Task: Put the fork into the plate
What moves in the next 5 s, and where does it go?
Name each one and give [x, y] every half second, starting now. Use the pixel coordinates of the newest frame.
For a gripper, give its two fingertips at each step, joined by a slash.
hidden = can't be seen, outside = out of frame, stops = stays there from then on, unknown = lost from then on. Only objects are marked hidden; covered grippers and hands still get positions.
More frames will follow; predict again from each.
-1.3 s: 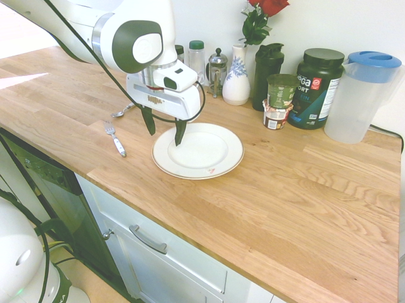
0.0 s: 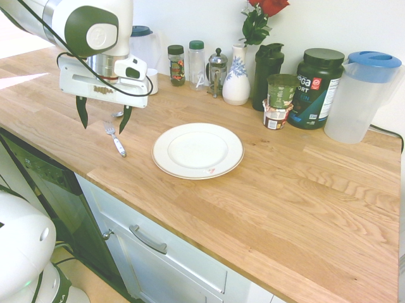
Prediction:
white-handled fork: [115, 138] [115, 138] [116, 138] [118, 136] [122, 128] [127, 119] [162, 120] [197, 122] [199, 137] [199, 148] [199, 150]
gripper: [121, 129]/[90, 123] [121, 142]/[91, 143] [127, 141]/[102, 144] [125, 143]/[113, 144] [123, 143]/[121, 144] [132, 125]/[131, 125] [180, 113]/[179, 113] [198, 129]/[197, 128] [199, 141]/[198, 141] [198, 152]/[197, 152] [198, 155]/[197, 155]

